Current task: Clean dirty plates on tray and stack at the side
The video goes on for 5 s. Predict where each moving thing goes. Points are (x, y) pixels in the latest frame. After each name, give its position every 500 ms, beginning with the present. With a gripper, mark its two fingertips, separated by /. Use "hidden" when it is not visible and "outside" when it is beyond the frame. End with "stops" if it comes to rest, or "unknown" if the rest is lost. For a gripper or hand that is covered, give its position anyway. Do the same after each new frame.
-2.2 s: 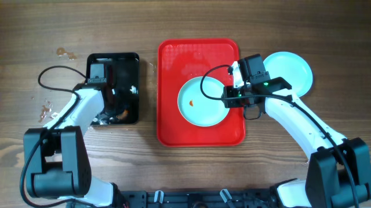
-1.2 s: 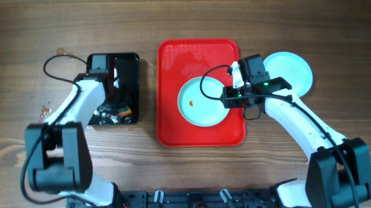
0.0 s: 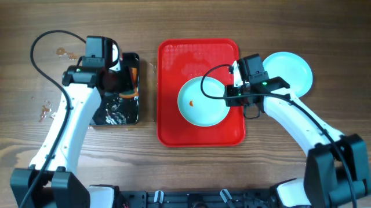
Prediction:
light blue plate: (203, 101) (203, 101) (203, 100) (202, 98) (200, 101) (202, 103) (212, 92) (212, 88) (210, 86) (208, 85) (208, 84)
orange and green sponge: (129, 83) (175, 80) (197, 100) (190, 100) (172, 96) (139, 96) (111, 113) (106, 117) stops
robot's left gripper: (127, 82)/(127, 82) (172, 80)/(172, 80) (204, 100)/(204, 100) (188, 96)/(188, 96) (169, 91)/(169, 91) (143, 91)/(143, 91) (101, 110)/(103, 109) (90, 116)/(115, 104) stops
robot's right gripper: (225, 97)/(234, 96) (226, 99)/(228, 99) (227, 98)/(227, 98) (227, 98)/(227, 98) (223, 101)/(223, 101) (226, 102)/(227, 102) (238, 90)/(238, 90) (232, 81)/(232, 81) (222, 82)/(222, 82) (224, 77)/(224, 77) (224, 78)/(224, 78)

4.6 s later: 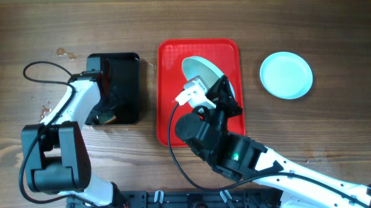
light blue plate: (208, 84) (208, 84) (208, 84) (212, 81) (241, 73) (283, 73) (286, 75) stops
robot's right gripper: (224, 78)/(224, 77) (224, 78)/(224, 78) (224, 78)/(224, 78) (229, 78)/(230, 78) (296, 71)/(296, 71) (300, 78)/(308, 87) (272, 71)/(283, 74) (250, 103)/(275, 98) (270, 112)/(304, 106) (257, 109)/(287, 102) (256, 110)/(285, 103)

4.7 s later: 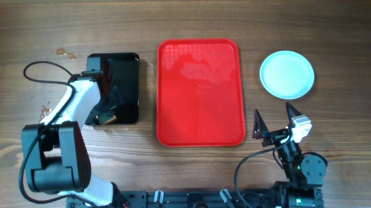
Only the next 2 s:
orange and green sponge: (106, 116) (105, 115) (104, 113) (103, 110) (101, 110)
robot's left gripper: (90, 116)/(115, 104) (90, 115)/(115, 103) (66, 98)/(97, 82) (78, 114)/(104, 105) (93, 114)/(117, 106)

